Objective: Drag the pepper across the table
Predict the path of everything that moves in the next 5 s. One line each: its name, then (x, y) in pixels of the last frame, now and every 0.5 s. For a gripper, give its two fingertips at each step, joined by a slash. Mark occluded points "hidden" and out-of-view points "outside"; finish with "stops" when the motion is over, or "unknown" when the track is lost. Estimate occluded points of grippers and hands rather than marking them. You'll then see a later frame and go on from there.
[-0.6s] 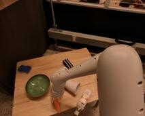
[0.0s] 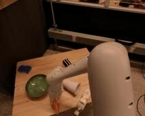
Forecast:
orange pepper: (55, 105) (55, 104) (55, 104) (56, 102) (56, 99) (57, 96) (57, 93) (57, 89) (58, 85) (58, 82) (58, 80)
robot's right gripper: (48, 103)/(60, 100) (47, 103)/(60, 100) (49, 103)/(59, 100) (51, 102)/(57, 101) (53, 97)/(59, 96) (52, 94)/(59, 93) (53, 91)/(59, 90) (53, 87)/(59, 86) (54, 83)/(60, 82) (55, 80)/(61, 80) (55, 78)/(61, 78)

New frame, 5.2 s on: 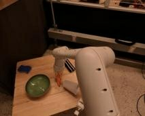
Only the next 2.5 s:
orange pepper: (58, 79) (56, 78) (55, 76) (55, 74) (54, 73) (54, 71)
robot's right gripper: (55, 77)/(60, 77) (53, 76)/(59, 75) (52, 74)/(57, 74) (51, 73)/(56, 73) (51, 71)/(56, 71) (51, 70)/(56, 70)

